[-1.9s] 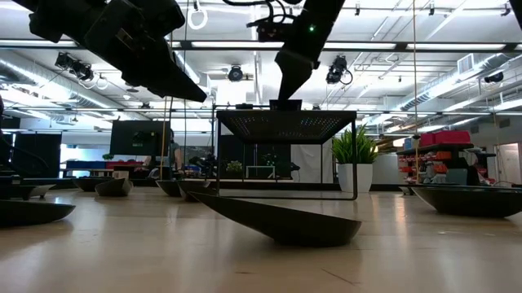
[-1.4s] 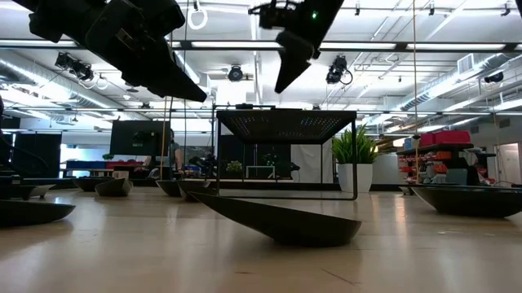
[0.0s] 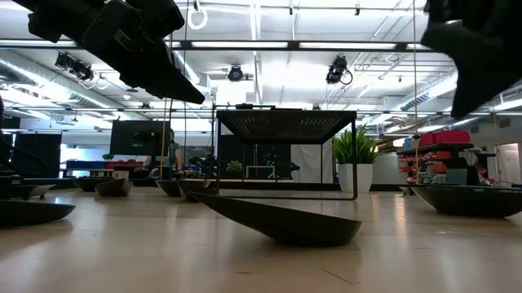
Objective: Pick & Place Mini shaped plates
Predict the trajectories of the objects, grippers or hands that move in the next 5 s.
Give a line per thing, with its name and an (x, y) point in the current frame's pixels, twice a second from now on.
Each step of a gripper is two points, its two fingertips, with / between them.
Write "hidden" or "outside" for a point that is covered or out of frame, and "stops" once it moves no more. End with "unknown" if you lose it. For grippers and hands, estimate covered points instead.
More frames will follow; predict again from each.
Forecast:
black teardrop plate: (282, 222) (282, 222) (282, 222) (284, 223) (287, 160) (292, 2) hidden hidden hidden hidden hidden
robot's right gripper: (454, 117)/(454, 117) (305, 82)/(308, 100) (269, 139)/(247, 159) (270, 201)/(249, 204) (275, 223)/(269, 223) (259, 18)/(259, 19) (301, 47)/(302, 47) (314, 113)/(314, 114) (312, 123)/(313, 123) (314, 123)/(316, 124) (315, 114)/(320, 116)

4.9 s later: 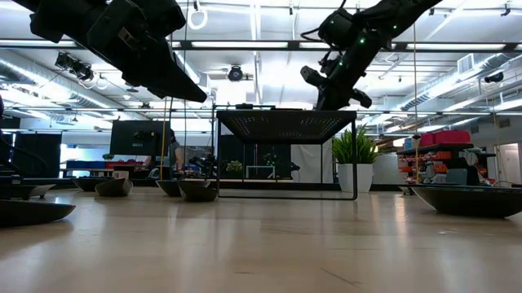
robot's left gripper: (206, 99)/(205, 99) (206, 99)/(205, 99) (206, 99)/(205, 99) (206, 99)/(205, 99) (206, 99)/(205, 99) (206, 99)/(205, 99) (205, 99)/(205, 99) (205, 99)/(205, 99) (205, 99)/(205, 99) (203, 101)/(203, 101) (129, 139)/(128, 139)
robot's right gripper: (315, 117)/(319, 118) (313, 116)/(317, 118) (315, 124)/(316, 124) (313, 121)/(313, 122) (317, 120)/(318, 120) (316, 122)/(316, 122) (321, 123)/(321, 123) (319, 125)/(319, 125) (305, 107)/(306, 107) (281, 37)/(282, 38) (275, 7)/(275, 7)

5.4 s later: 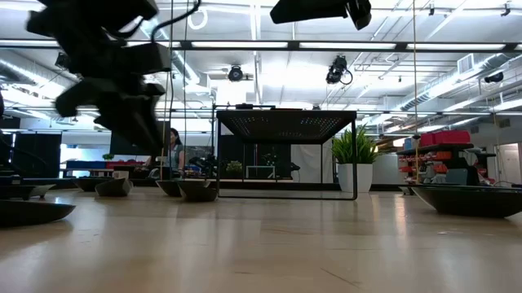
black mini bowl: (176, 188) (176, 188) (176, 188) (168, 155) (160, 81) (166, 76) (182, 59) (198, 43) (217, 34) (246, 63) (262, 103)
robot's left gripper: (163, 148)/(155, 152) (174, 183)/(162, 191) (172, 190)/(171, 191) (148, 151)/(147, 151) (120, 71)/(118, 70) (126, 62)/(125, 62) (137, 61)/(135, 61) (162, 23)/(144, 19) (156, 78)/(138, 76) (162, 90)/(152, 86) (164, 92)/(156, 88)
robot's right gripper: (274, 18)/(274, 18) (271, 20)/(272, 21) (271, 21)/(272, 22) (271, 23)/(272, 24) outside (178, 27)/(180, 39) (178, 40)/(178, 43) (186, 43)/(186, 44) outside (247, 66)/(247, 66) (258, 100)/(258, 100)

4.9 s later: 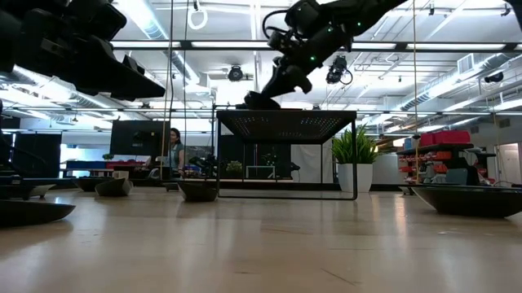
black teardrop plate: (18, 212) (18, 212) (18, 212) (18, 212) (18, 212) (18, 212) (18, 212) (18, 212) (19, 209) (94, 157) (131, 138)
robot's left gripper: (164, 92)/(156, 88) (165, 89)/(157, 85) (165, 89)/(158, 85) (166, 89)/(158, 85) (165, 92)/(157, 89) (84, 78)/(66, 70) outside outside outside (91, 166)/(90, 165) (172, 139)/(171, 137)
robot's right gripper: (259, 97)/(259, 97) (262, 109)/(261, 108) (262, 91)/(263, 91) outside outside (178, 25)/(188, 47) (163, 7)/(176, 33) outside/(174, 8) outside/(175, 14) (193, 72)/(205, 97) (189, 98)/(203, 117)

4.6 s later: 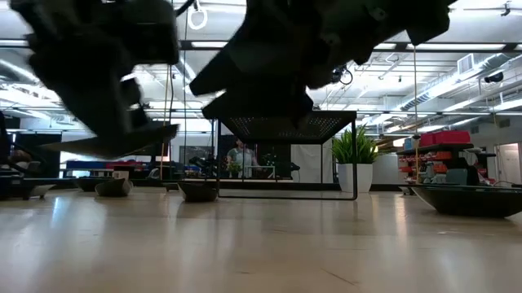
black teardrop plate: (113, 144) (136, 137) (159, 130) (188, 135) (245, 149) (307, 44) (313, 92) hidden hidden hidden hidden
robot's left gripper: (125, 153)/(125, 152) (172, 138)/(171, 137) (178, 133)/(178, 130) (187, 131)/(186, 128) (200, 106)/(196, 90) (166, 126)/(167, 121) (170, 112)/(172, 104) stops
robot's right gripper: (195, 85)/(206, 110) (188, 99)/(200, 115) (197, 118)/(203, 126) (205, 128)/(206, 129) (279, 179)/(279, 179) (308, 42)/(308, 42) (316, 96)/(316, 96) (316, 118)/(316, 118) (319, 124)/(321, 124) (316, 118)/(320, 119) (297, 117)/(300, 118)

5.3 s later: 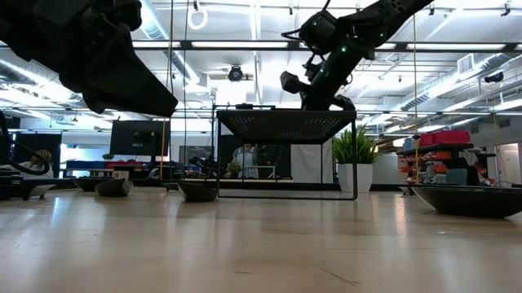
black oval plate: (475, 200) (475, 200) (475, 200) (475, 200) (475, 200) hidden hidden hidden (265, 39) (269, 96) (268, 111)
robot's left gripper: (172, 113)/(174, 105) (172, 113)/(174, 105) (170, 114)/(172, 105) (168, 111)/(170, 102) (174, 114)/(177, 105) (177, 115)/(180, 108) (176, 116)/(179, 109) (177, 116)/(179, 108) (177, 115)/(180, 108) (184, 119)/(188, 112) (184, 120)/(188, 113)
robot's right gripper: (298, 122)/(299, 122) (296, 105)/(297, 105) (300, 53)/(301, 53) outside (491, 128)/(489, 131) (448, 195)/(446, 197) (461, 194)/(461, 194) outside/(310, 0) (278, 56)/(278, 56) (280, 103)/(280, 103) (282, 114)/(283, 114)

